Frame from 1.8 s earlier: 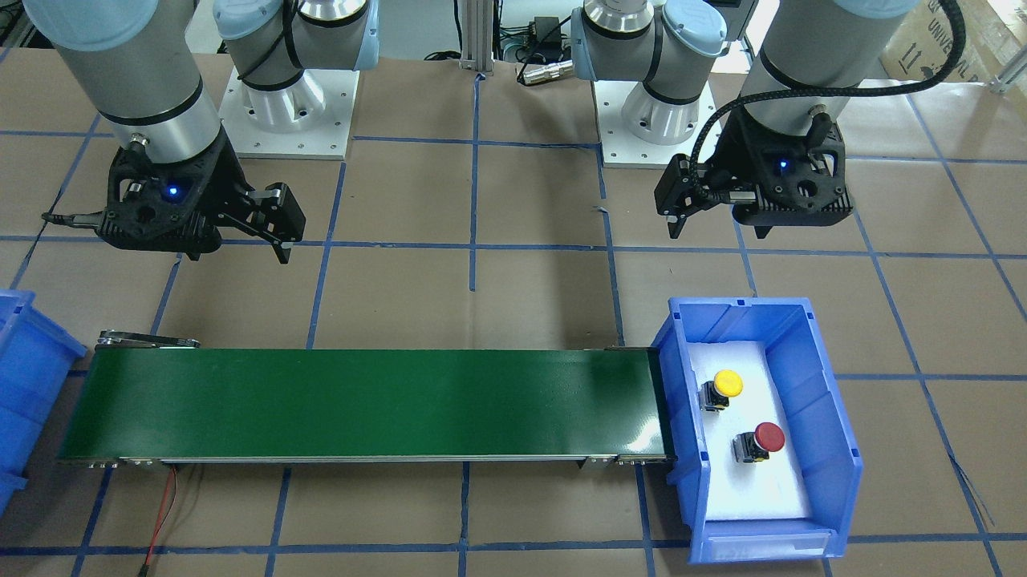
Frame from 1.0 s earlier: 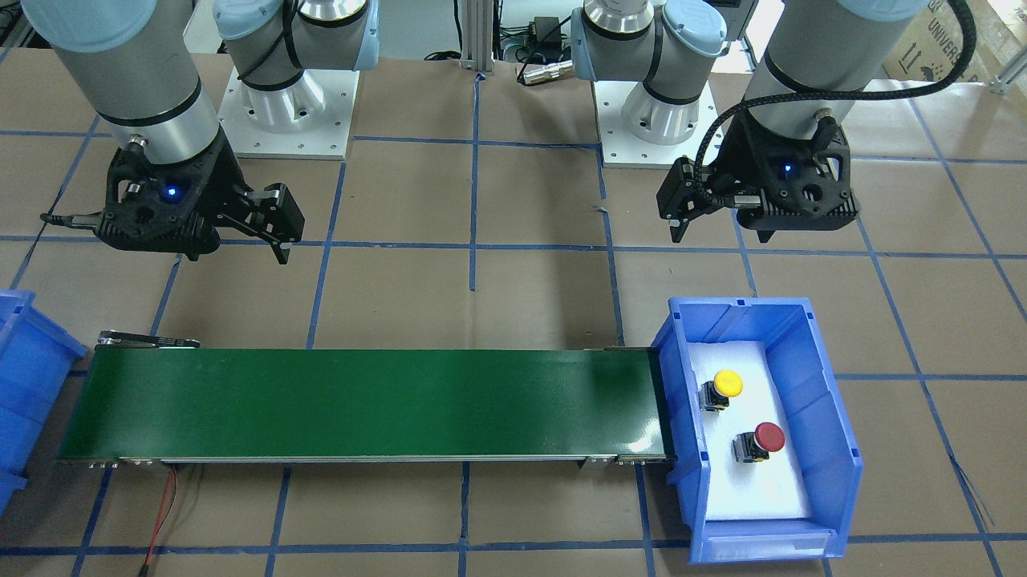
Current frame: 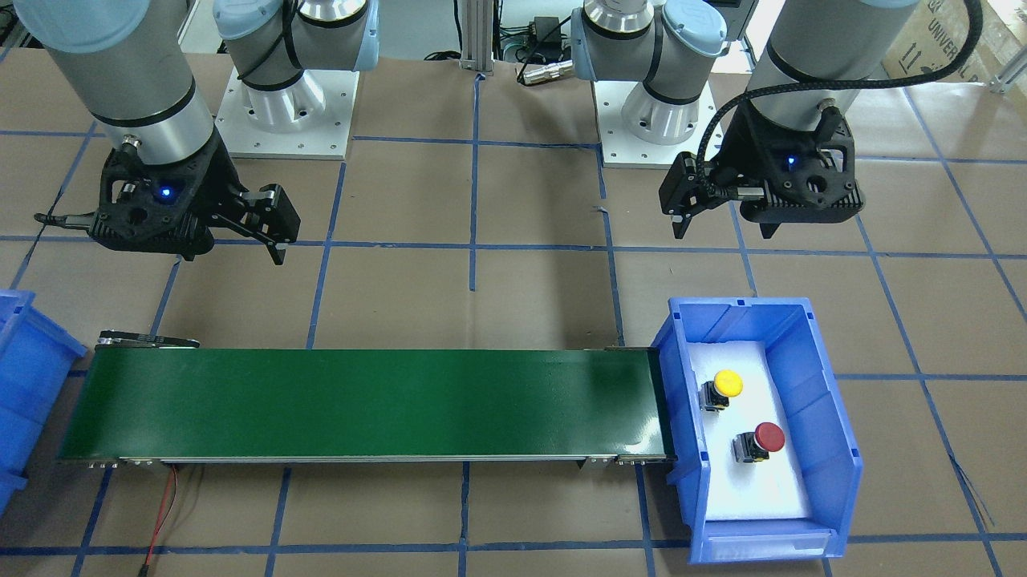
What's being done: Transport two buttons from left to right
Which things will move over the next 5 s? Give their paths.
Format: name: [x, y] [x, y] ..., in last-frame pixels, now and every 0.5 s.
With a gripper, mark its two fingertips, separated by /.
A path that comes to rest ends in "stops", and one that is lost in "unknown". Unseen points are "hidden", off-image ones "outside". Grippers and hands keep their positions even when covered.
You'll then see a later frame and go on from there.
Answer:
yellow push button: [722, 389] [722, 389] [722, 389] [722, 389] [722, 389] [722, 389] [729, 388] [744, 386] [759, 384] [739, 385] [674, 389]
robot's left gripper: [758, 235]/[678, 235] [773, 262]/[695, 263] [814, 340]/[742, 339] [798, 371]/[734, 367] [781, 383]/[720, 377] [770, 393]/[711, 388] [758, 391]/[710, 387] [746, 390]/[716, 388] [756, 390]/[729, 388] [781, 372]/[750, 369] [674, 379]/[644, 365]

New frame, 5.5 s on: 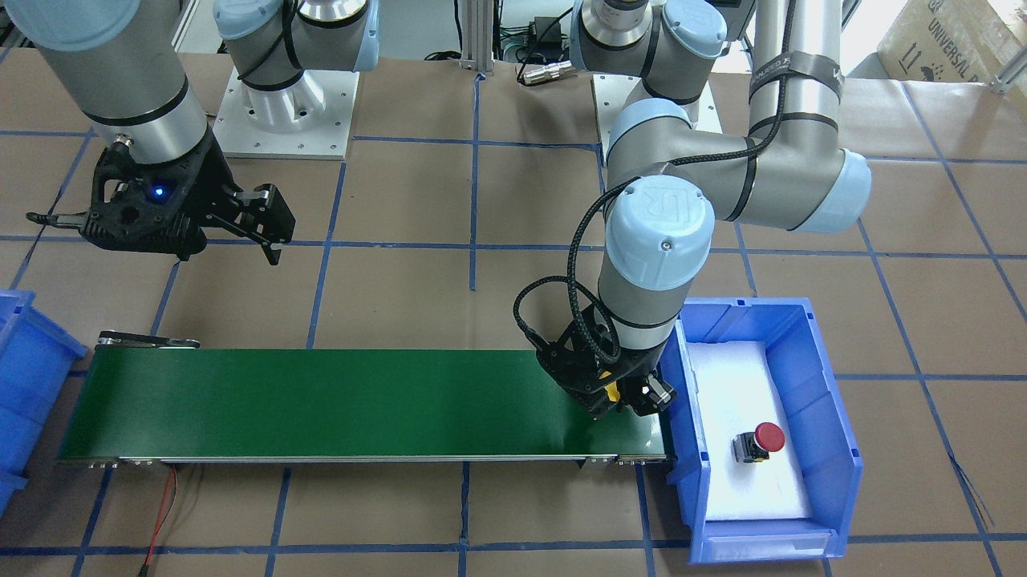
yellow push button: [607, 393] [593, 395] [580, 397] [572, 397] [563, 397] [555, 397] [545, 397] [535, 397] [526, 397] [517, 397] [508, 397]
red push button: [759, 442] [759, 442] [759, 442] [759, 442] [759, 442] [759, 442] [759, 442] [759, 442] [761, 440] [768, 429] [775, 419]
robot's left gripper: [621, 406]/[598, 385] [606, 403]/[588, 381] [602, 408]/[578, 377] [664, 416]/[613, 373] [782, 420]/[711, 399] [817, 408]/[753, 404] [798, 411]/[742, 417] [773, 436]/[723, 440] [769, 442]/[729, 446] [765, 433]/[742, 436] [781, 421]/[756, 422]

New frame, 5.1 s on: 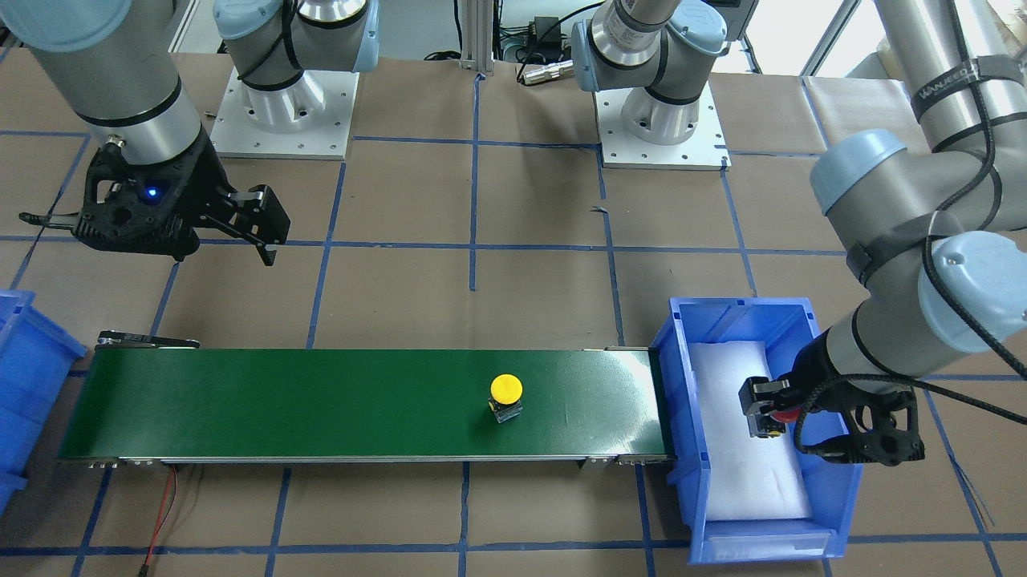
yellow push button: [505, 397] [497, 397] [488, 397] [478, 397] [468, 397] [457, 397] [448, 397] [440, 397] [432, 397] [421, 397] [411, 397]
red push button: [777, 417] [693, 392] [645, 385] [618, 389] [598, 392] [588, 393] [580, 394] [573, 394] [567, 394] [557, 394] [547, 394]
robot's left gripper: [780, 415]/[754, 416] [714, 394]/[686, 391] [634, 389]/[608, 378] [618, 396]/[598, 378] [600, 393]/[584, 373] [595, 395]/[579, 372] [608, 410]/[571, 362] [657, 353]/[597, 311] [788, 259]/[703, 240] [782, 184]/[701, 181] [750, 191]/[672, 187]

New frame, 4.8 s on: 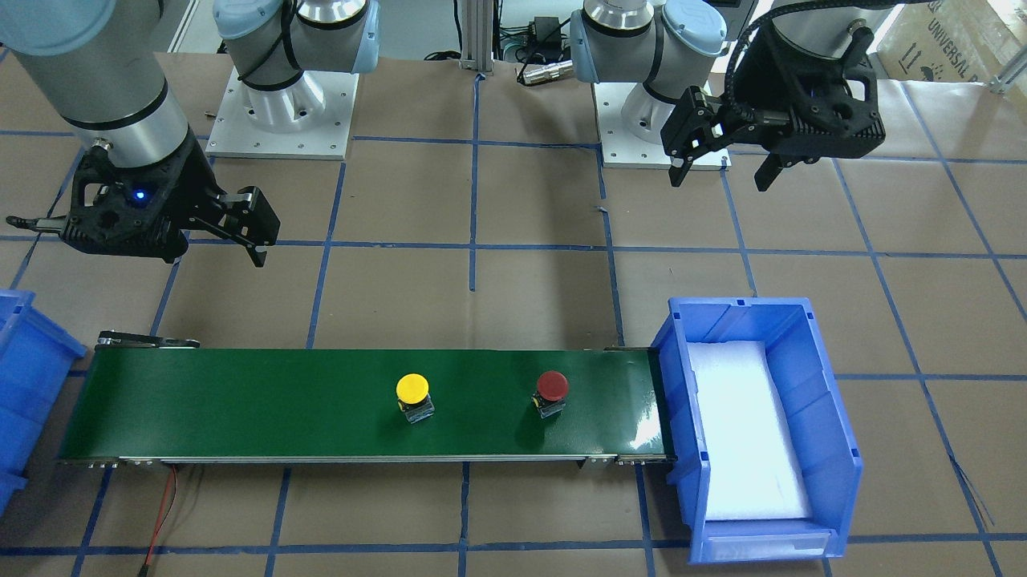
yellow push button: [414, 397] [405, 397] [396, 397] [386, 397] [376, 397] [365, 397] [354, 397] [343, 397] [332, 397] [321, 397] [311, 397]
red push button: [550, 394] [541, 394] [532, 394] [522, 394] [512, 394] [501, 394] [490, 394] [480, 394] [469, 394] [459, 394] [449, 394]
robot's left gripper: [753, 188]/[675, 184] [751, 193]/[673, 190] [761, 195]/[682, 195] [762, 196]/[683, 197] [751, 197]/[674, 198] [721, 203]/[645, 201] [720, 200]/[645, 199] [734, 193]/[660, 196] stops
robot's right gripper: [259, 261]/[178, 257] [231, 262]/[147, 266] [192, 260]/[105, 284] [174, 269]/[94, 312] [152, 271]/[84, 326] [122, 292]/[65, 354] [120, 310]/[73, 375] [115, 332]/[80, 398] [122, 337]/[95, 404] [116, 345]/[90, 412] [113, 352]/[88, 419]

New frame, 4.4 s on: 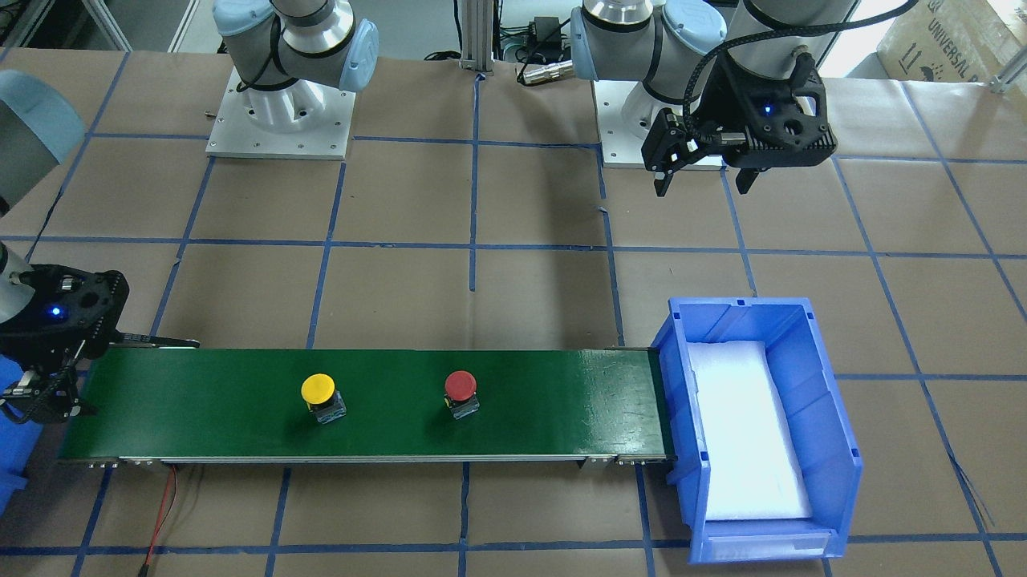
yellow push button: [323, 397] [312, 397] [302, 397] [291, 397] [280, 397] [269, 397] [259, 397] [248, 397] [238, 397] [226, 397] [214, 397]
red push button: [461, 394] [451, 394] [441, 394] [431, 394] [420, 394] [409, 394] [399, 394] [389, 394] [379, 394] [367, 394] [356, 394]
robot's right gripper: [117, 343]/[91, 410] [113, 352]/[88, 419] [114, 353]/[90, 420] [117, 353]/[94, 420] [121, 362]/[102, 428] stops

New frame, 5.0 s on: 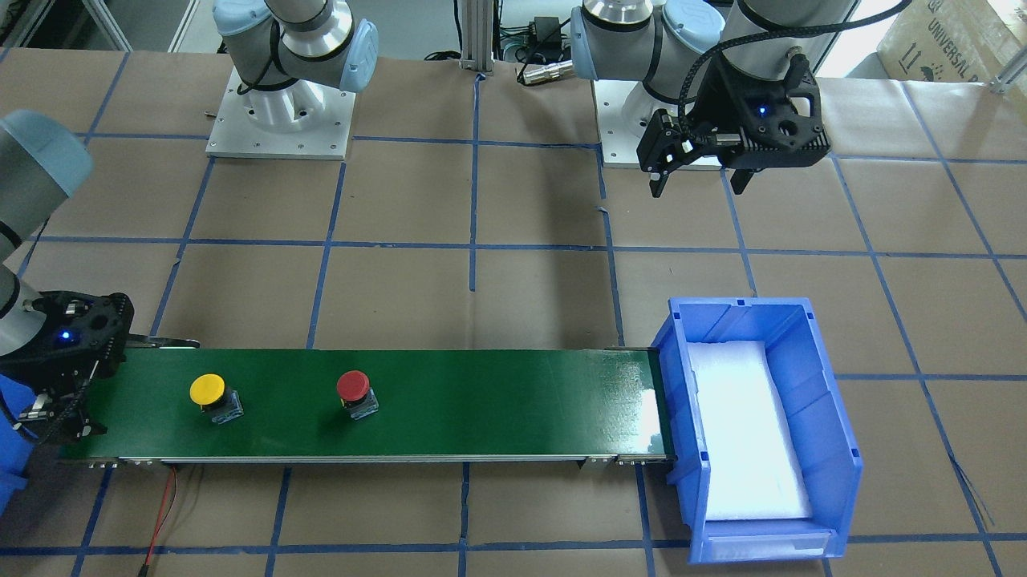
yellow push button: [215, 397] [204, 397] [194, 397] [183, 397] [172, 397] [160, 397] [152, 397] [143, 398] [133, 399] hidden hidden
red push button: [356, 394] [346, 394] [336, 394] [326, 394] [315, 394] [303, 394] [294, 394] [285, 394] [273, 394] [263, 394] [253, 394]
robot's right gripper: [119, 364]/[100, 430] [119, 365]/[99, 431] [122, 365]/[101, 431] [124, 369]/[102, 435] [134, 368]/[115, 433] [134, 369]/[116, 433] [135, 370]/[118, 434] [137, 370]/[121, 434] [139, 370]/[124, 433] [136, 388]/[128, 421] [84, 392]/[75, 418]

